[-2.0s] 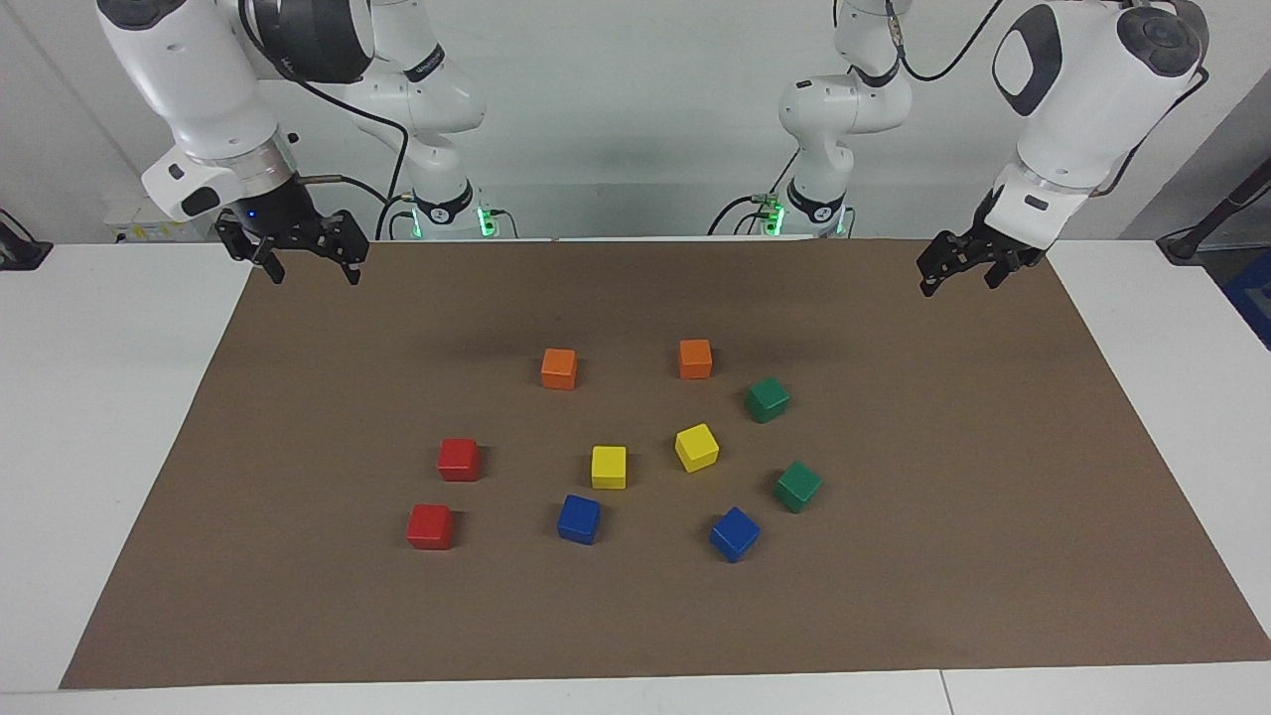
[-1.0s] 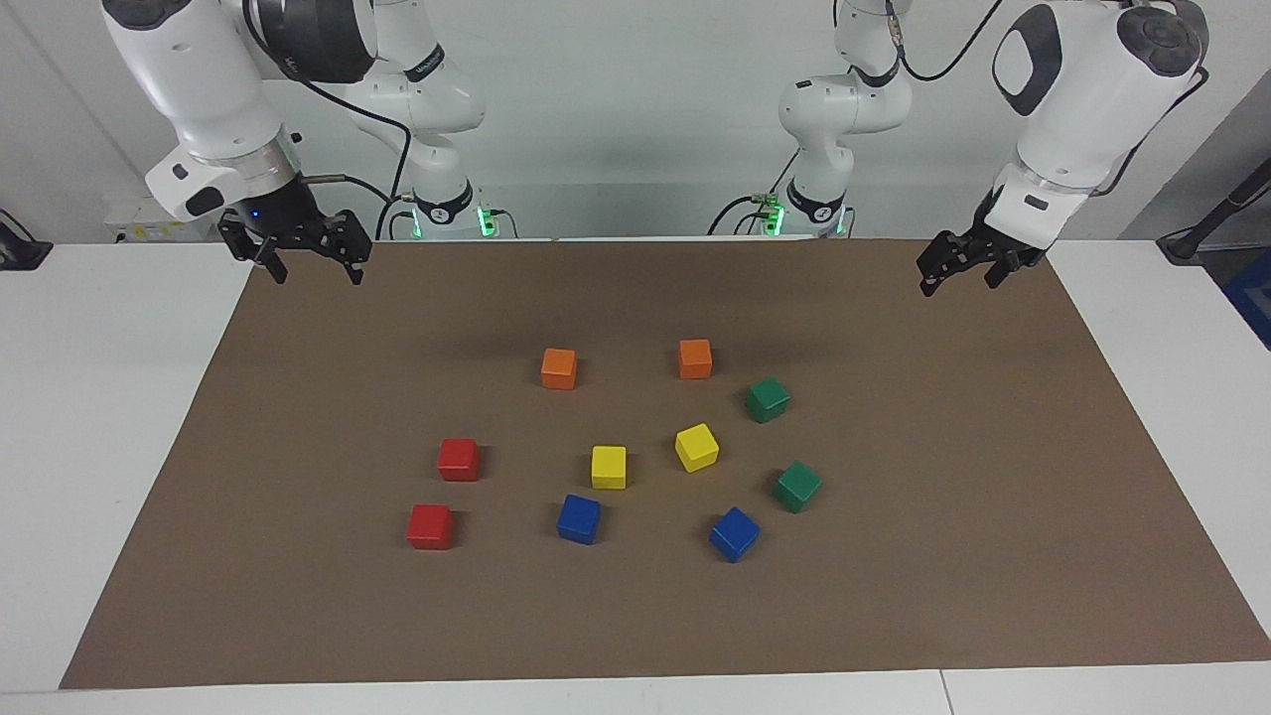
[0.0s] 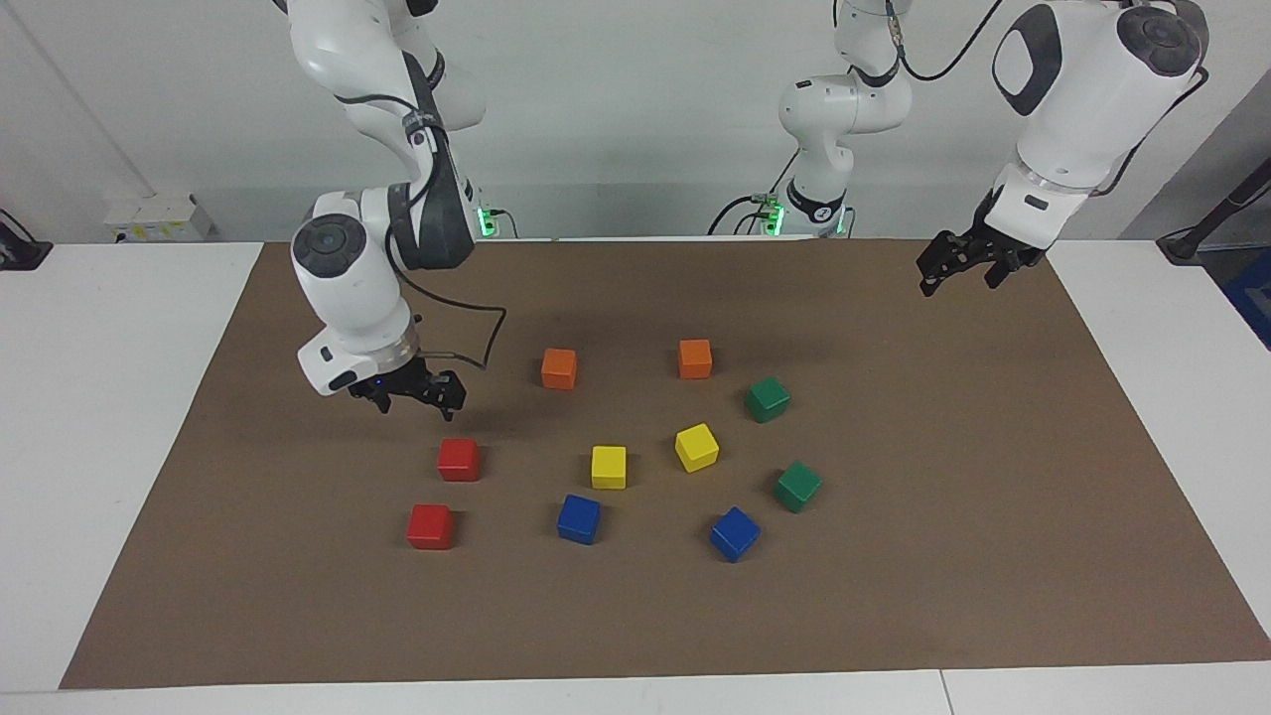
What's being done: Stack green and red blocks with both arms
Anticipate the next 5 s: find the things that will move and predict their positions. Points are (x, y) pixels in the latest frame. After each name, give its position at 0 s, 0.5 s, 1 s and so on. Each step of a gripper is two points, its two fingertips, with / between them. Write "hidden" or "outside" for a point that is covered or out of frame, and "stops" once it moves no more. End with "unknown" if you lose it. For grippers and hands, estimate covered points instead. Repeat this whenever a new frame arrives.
red block: (459, 459) (459, 459) (459, 459) (456, 460) (420, 446) (378, 442) (347, 450) stops
green block: (767, 399) (767, 399) (767, 399) (767, 399) (767, 399) (835, 406) (945, 417) (945, 431) stops
robot's left gripper: (931, 290)/(991, 281) (924, 299)/(983, 288) (790, 378)/(842, 361) (760, 410)/(807, 393) (749, 420)/(793, 402) (758, 413)/(784, 401) (917, 424)/(947, 418) (930, 439)/(961, 437) (926, 440)/(956, 439) (935, 447)/(987, 439) (830, 475)/(876, 450)
robot's right gripper: (393, 421)/(451, 428) (406, 441)/(462, 447) (423, 452)/(478, 458) (431, 458)/(477, 463) (421, 450)/(453, 453) (327, 431)/(361, 432) (328, 447)/(360, 448) (319, 449)/(362, 452) (305, 446)/(366, 448) (377, 494)/(439, 498) (392, 520)/(453, 526)

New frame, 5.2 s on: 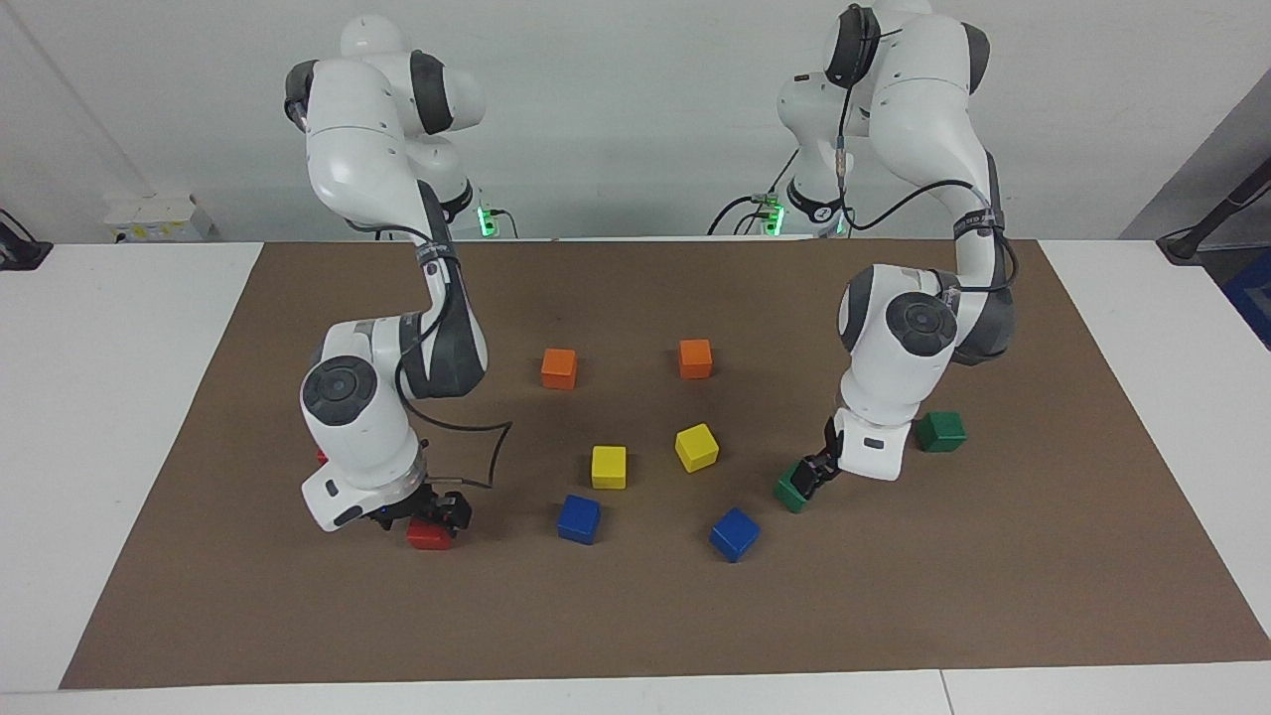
red block: (431, 526) (431, 526) (429, 527) (420, 521) (391, 491) (347, 455) (333, 447) (322, 441) stops
green block: (796, 485) (796, 485) (796, 485) (796, 486) (798, 487) (821, 474) (905, 444) (972, 419) (962, 419) stops
robot's left gripper: (812, 492)/(856, 465) (809, 509)/(849, 476) (794, 515)/(832, 483) (791, 514)/(827, 482) (785, 512)/(817, 482) (815, 487)/(839, 469) (946, 436)/(980, 432) (947, 429)/(979, 428) (947, 426)/(978, 425) (944, 431)/(975, 430) (933, 424)/(987, 423)
robot's right gripper: (388, 524)/(448, 531) (387, 534)/(447, 541) (396, 531)/(453, 538) (411, 529)/(444, 533) (374, 491)/(408, 495) (322, 445)/(357, 446) (312, 441)/(346, 442) (313, 447)/(347, 449) (317, 445)/(350, 447) (307, 442)/(354, 445) (290, 430)/(351, 433)

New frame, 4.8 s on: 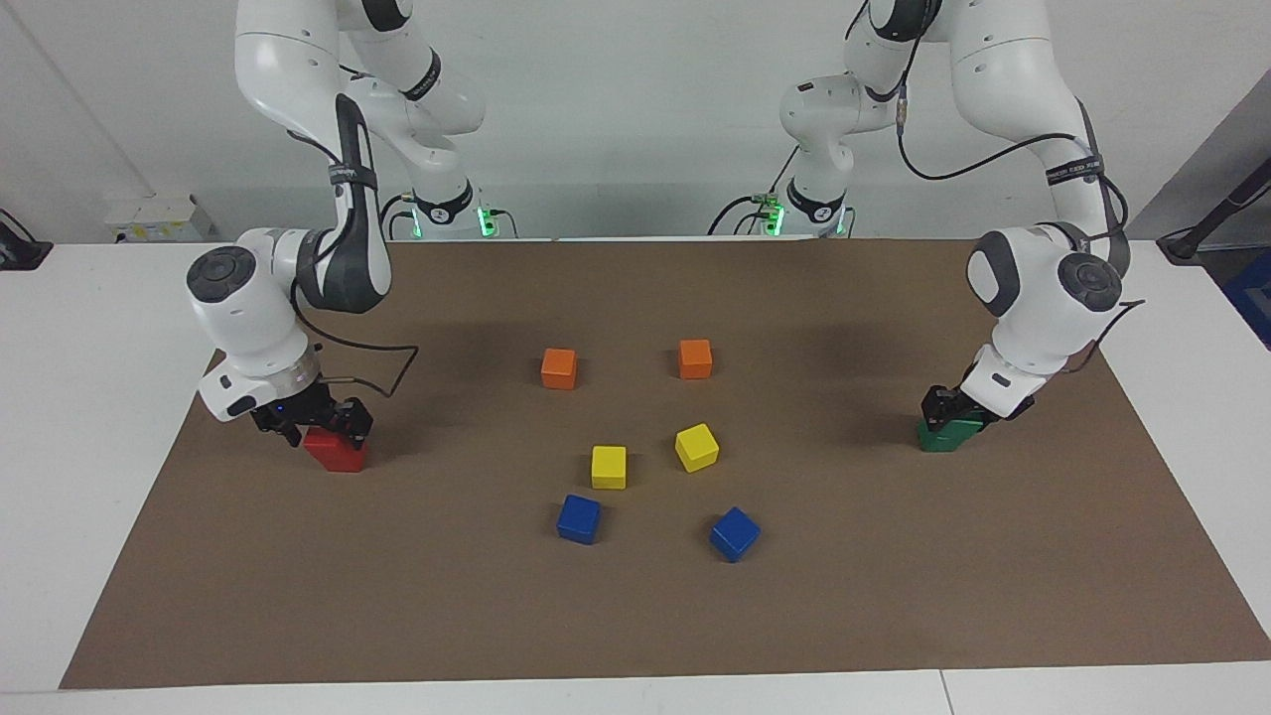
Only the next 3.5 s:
robot's left gripper: (939, 427)/(976, 426) (948, 410)/(1006, 408) (966, 339)/(1031, 335) (939, 328)/(1004, 323) (929, 297)/(994, 292) (935, 292)/(998, 287) (948, 286)/(1010, 280) (948, 286)/(1009, 280)
robot's right gripper: (297, 441)/(355, 444) (273, 373)/(340, 375) (271, 291)/(341, 292) (268, 271)/(339, 273) stops

